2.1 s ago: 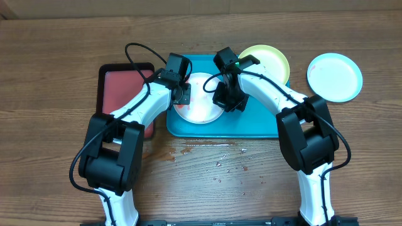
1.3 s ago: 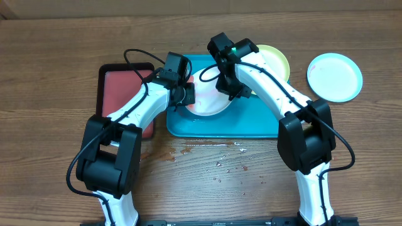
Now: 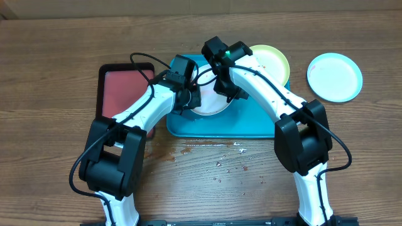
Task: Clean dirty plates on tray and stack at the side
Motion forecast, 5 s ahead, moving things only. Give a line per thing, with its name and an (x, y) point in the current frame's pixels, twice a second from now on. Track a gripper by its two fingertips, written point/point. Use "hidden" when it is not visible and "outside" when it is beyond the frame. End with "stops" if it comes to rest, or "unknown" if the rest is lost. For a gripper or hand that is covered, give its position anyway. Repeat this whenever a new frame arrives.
pink sponge: (193, 96) (193, 91) (194, 89) (200, 87) (204, 85) (203, 85) (203, 87) (203, 89) (189, 93) (189, 92) (191, 89)
robot's left gripper: (193, 101)/(193, 101) (190, 90)/(190, 90) (191, 84)/(191, 84) (205, 88)/(206, 88) (207, 90)/(207, 90) (210, 89)/(210, 89) (210, 90)/(210, 90) (209, 96)/(209, 96) (188, 100)/(188, 100) (185, 96)/(185, 96) (184, 93)/(184, 93)

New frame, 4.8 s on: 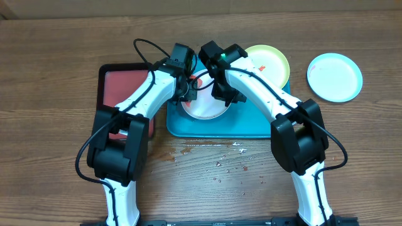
white plate: (205, 94) (203, 92) (205, 93) (206, 95) (206, 97) (206, 97) (214, 96) (232, 84) (233, 56) (221, 47) (222, 46)
pink sponge: (191, 91) (190, 87) (190, 81) hidden hidden hidden (128, 119) stops
robot's left gripper: (186, 95)/(186, 95) (184, 86)/(184, 86) (185, 76)/(185, 76) (186, 74)/(186, 74) (137, 77)/(137, 77) (118, 104)/(118, 104) (116, 114)/(145, 104) (104, 86)/(137, 75) stops
robot's right gripper: (235, 99)/(235, 99) (234, 99)/(235, 99) (235, 100)/(235, 100) (236, 100)/(236, 100) (236, 100)/(236, 101) (236, 101)/(236, 101) (241, 103)/(241, 103) (266, 73)/(266, 73) (251, 61)/(251, 61) (240, 56)/(240, 56) (241, 56)/(241, 56)

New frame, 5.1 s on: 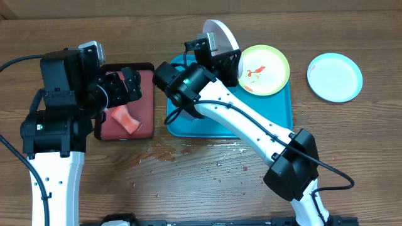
white plate: (222, 46) (222, 50) (224, 67) (244, 67) (302, 62) (333, 71) (334, 77) stops
robot's left gripper: (105, 85)/(139, 76) (105, 85)/(139, 76) (105, 85)/(139, 77) (105, 87)/(139, 79) (122, 99)/(154, 92) (130, 93)/(162, 88) stops
robot's right gripper: (241, 56)/(242, 56) (241, 57)/(241, 57) (238, 63)/(238, 63) (268, 67)/(268, 67) (343, 73)/(343, 73) (361, 89)/(361, 89) (359, 79)/(372, 94) (301, 62)/(317, 72) (275, 83)/(289, 95) (264, 80)/(282, 100) (264, 80)/(277, 95)

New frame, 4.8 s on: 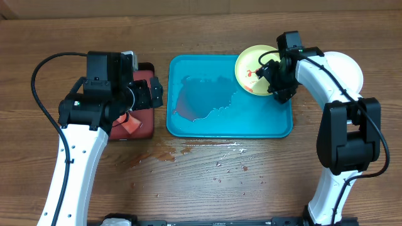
yellow plate: (263, 70) (263, 70) (252, 76) (242, 86) (225, 95) stops
robot's left gripper: (129, 94)/(161, 89) (129, 94)/(161, 89) (129, 94)/(161, 89) (129, 94)/(161, 89) (129, 95)/(161, 90) (128, 95)/(160, 90) (124, 95)/(157, 90) (113, 112)/(145, 104) (94, 107)/(127, 103) (107, 103)/(133, 116) (115, 107)/(137, 121)
robot's right gripper: (262, 80)/(277, 97) (265, 84)/(276, 98) (268, 90)/(268, 90) (263, 104)/(263, 104) (251, 108)/(251, 108) (256, 97)/(256, 97) (250, 98)/(260, 98) (244, 83)/(267, 84) stops

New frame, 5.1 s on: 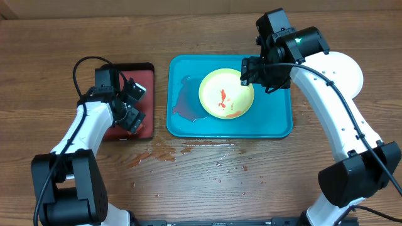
pink sponge: (128, 121) (128, 122) (129, 121) (128, 119) (122, 106) (120, 103) (121, 104) (121, 103) (119, 95) (117, 87) hidden
robot's left gripper: (117, 108)/(138, 122) (121, 108)/(141, 121) (126, 112)/(142, 123) (133, 116)/(134, 117) (123, 102)/(124, 102) (121, 97)/(121, 97) (122, 101)/(122, 101) (122, 103)/(122, 103) (114, 80)/(114, 80) (115, 80)/(116, 80) (141, 75)/(142, 75)

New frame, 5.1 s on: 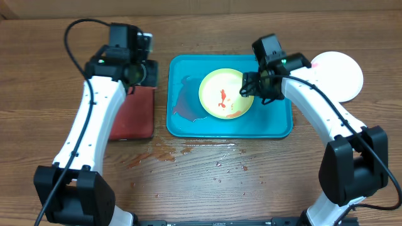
yellow plate: (226, 94) (226, 94) (225, 94) (223, 90) (220, 90) (220, 91) (217, 93) (217, 94) (219, 89) (220, 89) (217, 92)
pink sponge: hidden hidden (207, 89) (215, 97) (216, 100) (217, 95) (214, 101) (214, 105) (224, 101) (218, 90) (209, 97)
robot's left gripper: (150, 72)/(150, 73) (195, 67)/(195, 67) (208, 78)/(209, 78) (213, 89)/(213, 89) (216, 91)/(216, 91) (219, 83)/(220, 83) (205, 98)/(206, 98) (211, 100)/(212, 100) (223, 91)/(223, 91) (215, 76)/(216, 76) (203, 89)/(203, 89)
robot's right gripper: (247, 90)/(269, 92) (250, 91)/(264, 93) (252, 99)/(252, 99) (248, 101)/(248, 101) (243, 102)/(243, 102) stops

